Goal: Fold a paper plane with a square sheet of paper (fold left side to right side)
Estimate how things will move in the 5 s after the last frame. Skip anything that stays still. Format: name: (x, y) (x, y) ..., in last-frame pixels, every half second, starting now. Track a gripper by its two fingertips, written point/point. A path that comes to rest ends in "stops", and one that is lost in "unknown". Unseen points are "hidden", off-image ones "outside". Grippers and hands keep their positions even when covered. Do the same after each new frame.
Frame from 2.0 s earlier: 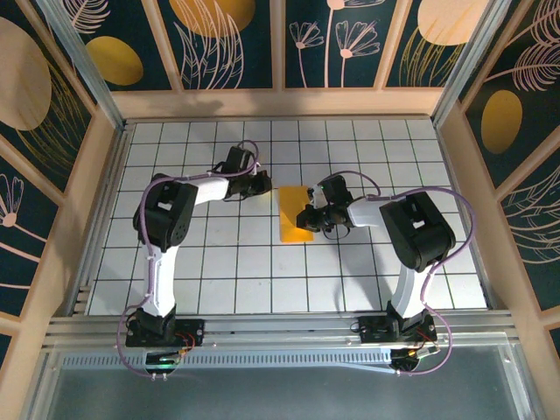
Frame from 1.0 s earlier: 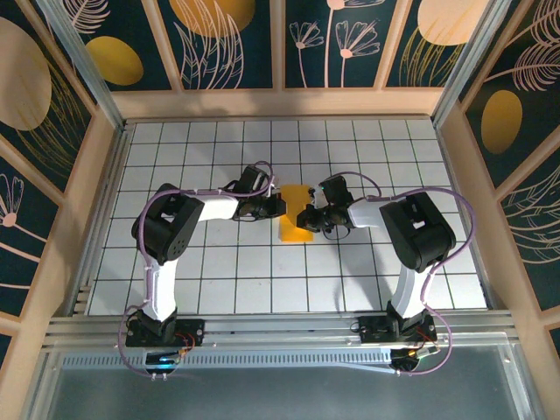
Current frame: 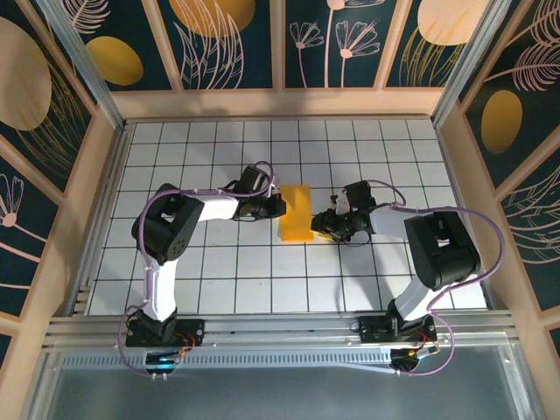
robot's left gripper: (285, 211)/(285, 211) (285, 211)/(285, 211) (285, 211)/(285, 211) (284, 211)/(286, 211) (275, 201)/(285, 203) (303, 232)/(318, 244) (302, 226)/(314, 237) (308, 231)/(308, 231) (301, 222)/(301, 222) (298, 217)/(298, 218) (295, 219)/(295, 219)
robot's right gripper: (311, 230)/(319, 234) (306, 230)/(312, 234) (305, 213)/(310, 216) (306, 211)/(307, 211) (307, 212)/(308, 212) (307, 214)/(308, 214) (307, 214)/(307, 214) (307, 213)/(308, 214) (320, 199)/(326, 204) (309, 231)/(309, 231) (308, 240)/(308, 240)

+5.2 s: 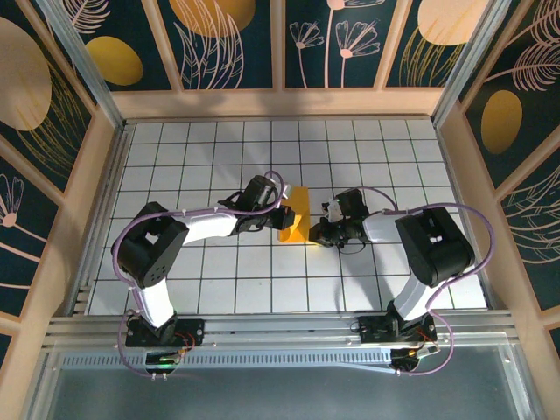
robot's left gripper: (293, 218)/(293, 218) (287, 219)/(287, 219) (284, 216)/(285, 216) stops
robot's right gripper: (308, 240)/(308, 240) (307, 240)/(307, 240) (307, 240)/(307, 240) (306, 239)/(306, 239) (306, 239)/(306, 239) (306, 239)/(306, 239) (306, 239)/(306, 239) (305, 239)/(305, 239) (305, 239)/(305, 239) (305, 238)/(305, 239) (302, 228)/(302, 228)

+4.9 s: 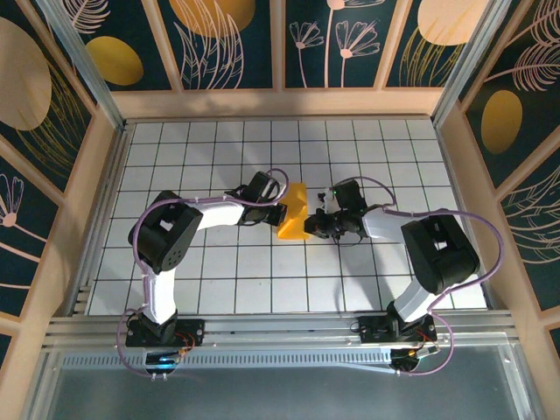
robot's left gripper: (282, 215)/(282, 215) (282, 215)/(282, 215) (282, 215)/(282, 215) (282, 215)/(282, 215) (282, 215)/(282, 215) (282, 215)/(282, 215) (276, 209)/(283, 211) (282, 216)/(282, 216) (288, 228)/(289, 228) stops
robot's right gripper: (303, 231)/(303, 231) (293, 219)/(294, 219) (291, 216)/(291, 216) (292, 219)/(292, 219) stops

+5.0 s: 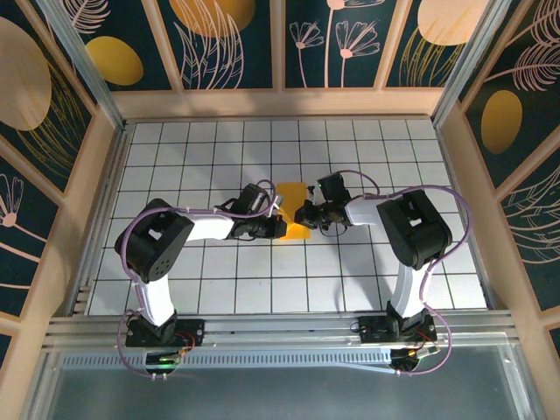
orange paper sheet: (293, 211) (293, 211) (293, 211) (293, 211) (293, 211) (293, 211) (293, 211) (294, 210) (297, 206) stops
robot's left gripper: (286, 231)/(286, 231) (284, 231)/(284, 231) (283, 232)/(283, 232) (282, 231)/(283, 231) (283, 232)/(283, 232) (283, 232)/(283, 232) (283, 232)/(283, 232) (283, 232)/(283, 232) (283, 231)/(283, 231) (283, 230)/(283, 230) (293, 215)/(293, 215)
robot's right gripper: (295, 222)/(295, 222) (295, 222)/(295, 222) (295, 222)/(295, 222) (295, 222)/(295, 222) (292, 220)/(292, 220) (289, 221)/(289, 222) (290, 224)/(290, 224) (294, 220)/(294, 220) (302, 213)/(302, 213) (311, 202)/(311, 202) (305, 208)/(305, 208)

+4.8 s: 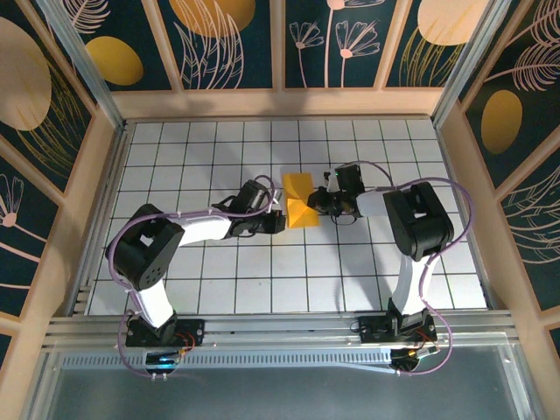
robot's left gripper: (284, 225)/(284, 225) (298, 213)/(298, 213) (294, 216)/(294, 216) (293, 215)/(294, 215) (293, 215)/(293, 215) (293, 215)/(293, 215) (293, 215)/(293, 215) (293, 215)/(293, 215) (292, 214)/(292, 214) (294, 215)/(294, 215) (296, 224)/(296, 224)
robot's right gripper: (307, 205)/(307, 205) (304, 208)/(305, 208) (303, 209)/(303, 209) (301, 205)/(301, 205) (300, 204)/(300, 204) (306, 202)/(306, 202) (316, 196)/(316, 196) (300, 204)/(300, 204) (298, 209)/(299, 210) stops

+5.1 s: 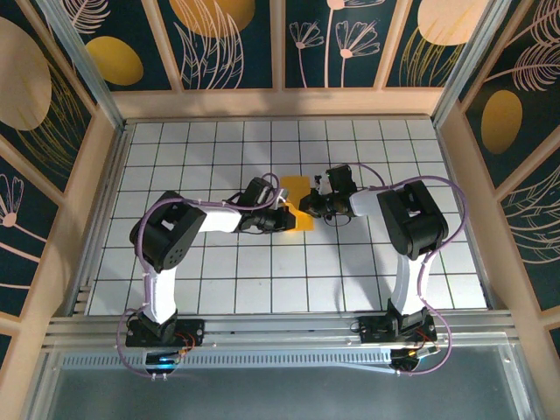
robot's left gripper: (296, 225)/(296, 225) (295, 225)/(295, 225) (296, 222)/(296, 222) (293, 222)/(294, 222) (293, 223)/(293, 223) (283, 231)/(284, 231) (286, 220)/(286, 220) (288, 220)/(288, 220) (287, 220)/(287, 220) (288, 219)/(288, 219) (295, 211)/(295, 211)

